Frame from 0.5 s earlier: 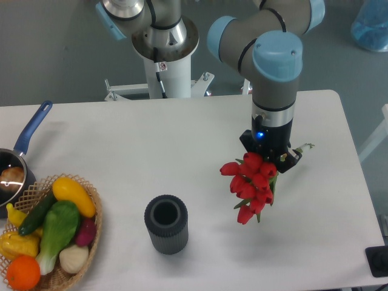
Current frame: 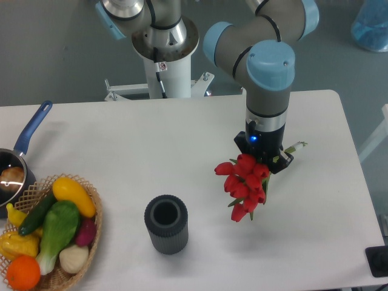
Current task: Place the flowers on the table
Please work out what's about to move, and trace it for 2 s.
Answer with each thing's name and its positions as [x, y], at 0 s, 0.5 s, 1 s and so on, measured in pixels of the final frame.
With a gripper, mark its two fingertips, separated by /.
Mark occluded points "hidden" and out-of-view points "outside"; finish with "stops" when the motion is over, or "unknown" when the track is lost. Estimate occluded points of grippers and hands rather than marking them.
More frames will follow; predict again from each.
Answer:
red tulip bouquet: [249, 181] [242, 180] [236, 203] [231, 201] [230, 201]
gripper: [261, 172]/[261, 172] [254, 171]/[253, 170] [259, 180]/[240, 168] [269, 182]/[239, 165] [289, 177]/[253, 165]

